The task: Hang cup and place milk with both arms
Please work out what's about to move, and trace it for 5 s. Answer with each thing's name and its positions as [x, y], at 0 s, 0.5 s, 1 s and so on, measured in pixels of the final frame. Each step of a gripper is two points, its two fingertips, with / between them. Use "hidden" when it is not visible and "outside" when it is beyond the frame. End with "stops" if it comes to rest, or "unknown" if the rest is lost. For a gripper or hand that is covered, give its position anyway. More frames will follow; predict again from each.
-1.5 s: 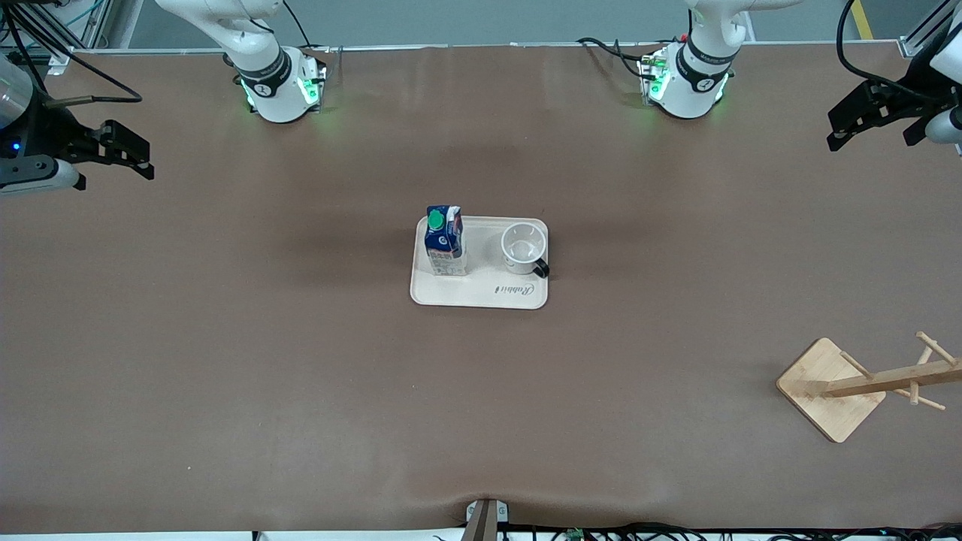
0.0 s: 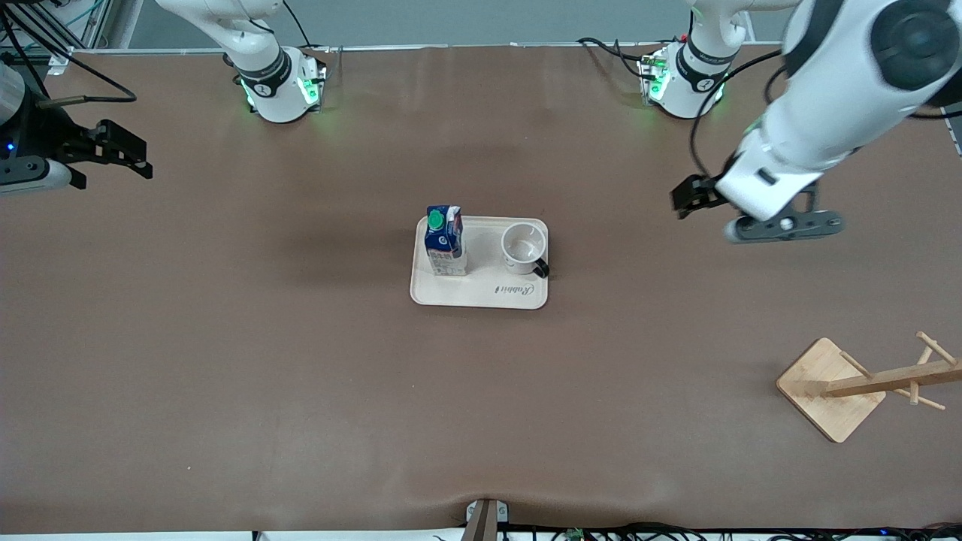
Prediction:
white smiley mug: [525, 248] [525, 248] [525, 248] [525, 248] [525, 248] [522, 251] [517, 255] [513, 259] [569, 276] [666, 272] [757, 262]
robot's left gripper: [683, 212]/[740, 208] [607, 217]/[656, 205] [594, 219]/[640, 202] [558, 227]/[598, 206] [529, 234]/[562, 214] [525, 248]/[548, 233] [528, 242]/[537, 236] [525, 245]/[528, 243] [570, 262]/[573, 261] [691, 265]/[694, 264] [789, 257]/[793, 257]
robot's right gripper: [88, 183]/[149, 174] [89, 183]/[150, 174] [89, 183]/[150, 174] [89, 183]/[150, 173] [92, 183]/[152, 173] [89, 182]/[149, 173] [91, 183]/[151, 173] [91, 183]/[150, 173] [101, 190]/[158, 180] [128, 202]/[180, 192] [141, 209]/[189, 201]

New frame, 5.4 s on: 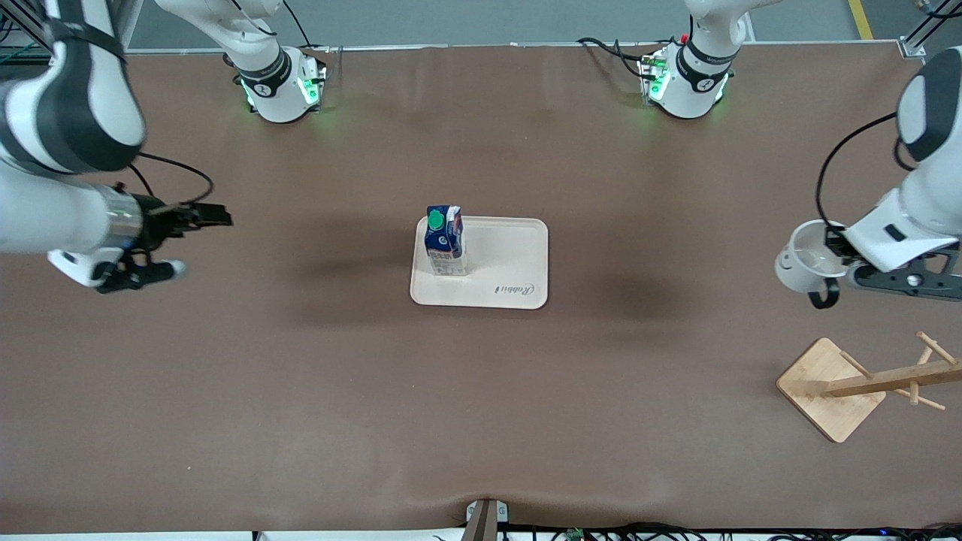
white smiley mug: [812, 260] [852, 277] [887, 281] [898, 292] [903, 303] [918, 306] [907, 336] [904, 345] [898, 358] stops
blue and white milk carton: [445, 240] [445, 240] [445, 240] [445, 240] [445, 240] [445, 240] [444, 245] [388, 254] [322, 273] [255, 278] [233, 275]
robot's left gripper: [845, 259]/[850, 260] [889, 280]/[894, 281] [929, 290]/[934, 292] [945, 299]/[950, 301] [944, 312]/[949, 314] [960, 310]/outside [951, 321]/[959, 324] [916, 310]/outside [876, 263]/[941, 262] [870, 216]/[937, 207] [863, 206]/[931, 198]
robot's right gripper: [185, 231]/[229, 220] [286, 241]/[331, 238] [352, 222]/[396, 226] [407, 222]/[450, 225] [422, 221]/[464, 222] [417, 228]/[459, 228] [431, 228]/[453, 230] [373, 237]/[395, 241] [294, 262]/[316, 265] [231, 266]/[253, 265] [190, 266]/[212, 265]

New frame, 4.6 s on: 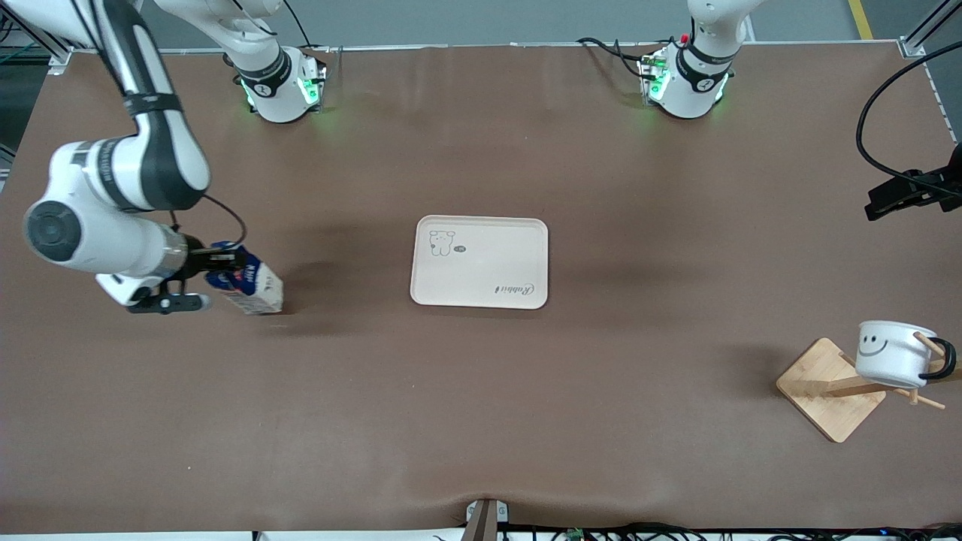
blue and white milk carton: [245, 278] [230, 275] [216, 271] [201, 267] stops
robot's left gripper: [870, 214]/[937, 205] [855, 201]/[924, 194] [814, 172]/[878, 169] [807, 162]/[872, 159] [805, 163]/[869, 161] [805, 163]/[869, 160] [807, 160]/[872, 158] [809, 157]/[875, 155] stops
robot's right gripper: [218, 267]/[240, 266] [189, 265]/[210, 264] [176, 257]/[197, 257] [173, 254]/[203, 255] [168, 250]/[211, 250] [151, 257]/[195, 258] [141, 268]/[184, 270] [108, 257]/[157, 259] [45, 227]/[111, 225] [56, 183]/[120, 180] [68, 176]/[130, 168]

